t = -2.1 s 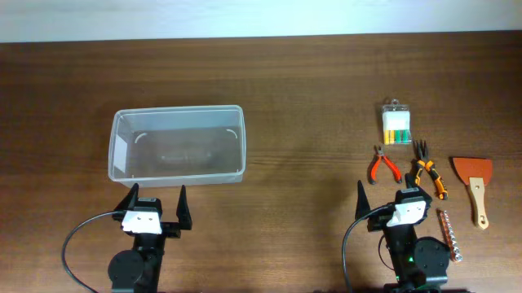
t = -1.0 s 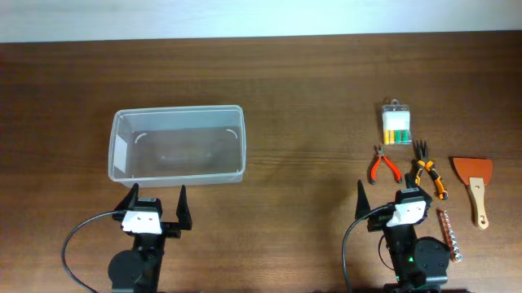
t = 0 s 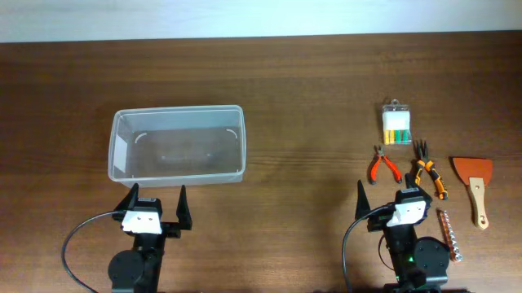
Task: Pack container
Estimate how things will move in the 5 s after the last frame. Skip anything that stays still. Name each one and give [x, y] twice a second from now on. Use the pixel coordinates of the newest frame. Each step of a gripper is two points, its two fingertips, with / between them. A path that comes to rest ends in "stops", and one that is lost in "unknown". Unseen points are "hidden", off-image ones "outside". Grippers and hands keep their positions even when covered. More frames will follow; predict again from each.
left gripper: [136, 183]/[184, 185] [136, 183]/[184, 185] [135, 183]/[183, 185] [134, 184]/[181, 184] [132, 184]/[180, 184] [132, 184]/[179, 184] [131, 183]/[179, 183] [131, 187]/[179, 187] [116, 180]/[167, 177] [96, 165]/[152, 161] [88, 169]/[143, 162]
right gripper: [360, 180]/[407, 173] [360, 180]/[407, 173] [359, 181]/[406, 174] [358, 183]/[405, 176] [357, 185]/[403, 178] [359, 169]/[411, 165] [352, 166]/[406, 166] [303, 159]/[356, 153] [273, 163]/[323, 152] [254, 168]/[300, 155] [236, 164]/[276, 152]

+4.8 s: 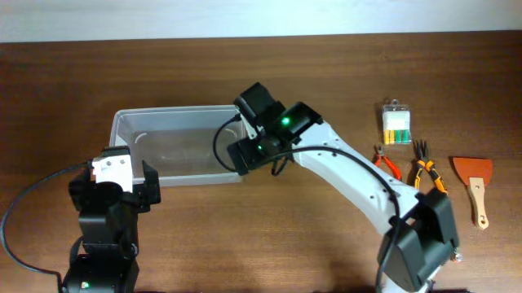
clear plastic container: [177, 145] [177, 145] [177, 145] [179, 145] [188, 149] [218, 143] [243, 147] [250, 164] [254, 167] stops
left gripper: [88, 167]/[144, 160] [88, 173]/[143, 165] [88, 173]/[143, 165] [89, 174]/[143, 167] [89, 177]/[144, 169] stops
right gripper: [238, 170]/[280, 155] [232, 155]/[269, 147] [233, 157]/[262, 151] [240, 156]/[253, 152] [244, 155]/[254, 152] [275, 144]/[283, 143] [303, 147]/[312, 146] [312, 158]/[321, 157] [316, 164]/[325, 163] [317, 169]/[325, 168] [317, 169]/[325, 168]

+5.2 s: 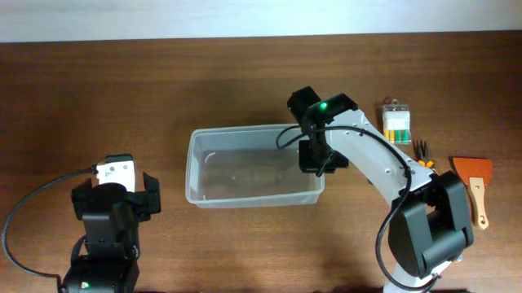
clear plastic container: [254, 166] [262, 173] [262, 173] [262, 171] [263, 168] stops
right gripper: [317, 169]/[325, 168] [323, 173]/[331, 173] [323, 173]/[331, 173] [324, 172]/[332, 172] [326, 170]/[334, 170] [331, 168]/[339, 168] [331, 168]/[339, 168] [330, 168]/[339, 168] [327, 167]/[341, 166] [326, 156]/[355, 154] [345, 140]/[392, 139]

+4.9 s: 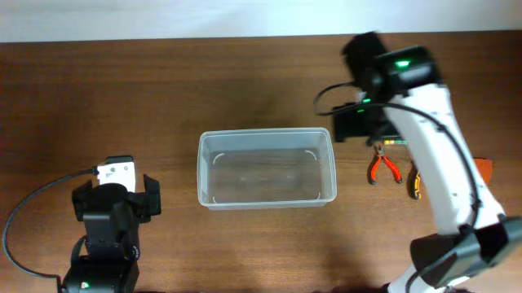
right gripper: [340, 141]/[387, 138] [363, 138]/[411, 141] [386, 136]/[436, 144] [367, 150]/[418, 160] [359, 154]/[411, 167] [356, 159]/[405, 172] [353, 162]/[402, 173] [342, 166]/[393, 174] [340, 167]/[391, 172] [340, 165]/[391, 170] [342, 163]/[393, 169]

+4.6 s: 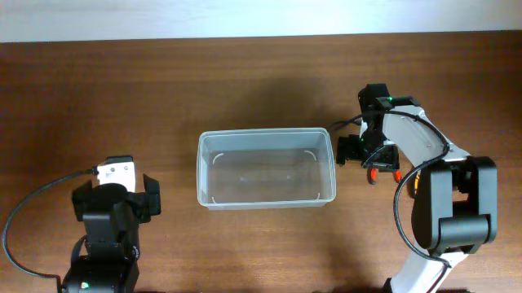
right gripper: [340, 164]/[391, 169] [343, 162]/[394, 169] [346, 160]/[396, 169] [348, 159]/[398, 170] [347, 160]/[396, 171] [346, 165]/[396, 174] [348, 164]/[394, 173] [351, 165]/[392, 174] [353, 167]/[390, 175] [356, 166]/[389, 173] [359, 166]/[388, 173]

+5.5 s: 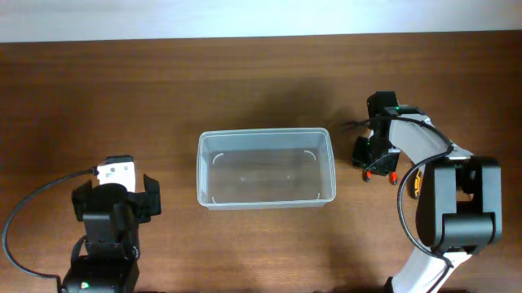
small red-handled pliers: [381, 166] [384, 165] [385, 166] [387, 164] [389, 161] [383, 156] [347, 144] [324, 149] hidden hidden hidden
right gripper: [359, 165]/[388, 173] [371, 165]/[394, 171] [374, 165]/[395, 170] [375, 163]/[395, 167] [377, 161]/[395, 164] [372, 157]/[388, 158] [337, 147]/[353, 143] [314, 156]/[329, 149] [290, 169]/[302, 160] [280, 173]/[292, 165] [276, 174]/[289, 167]

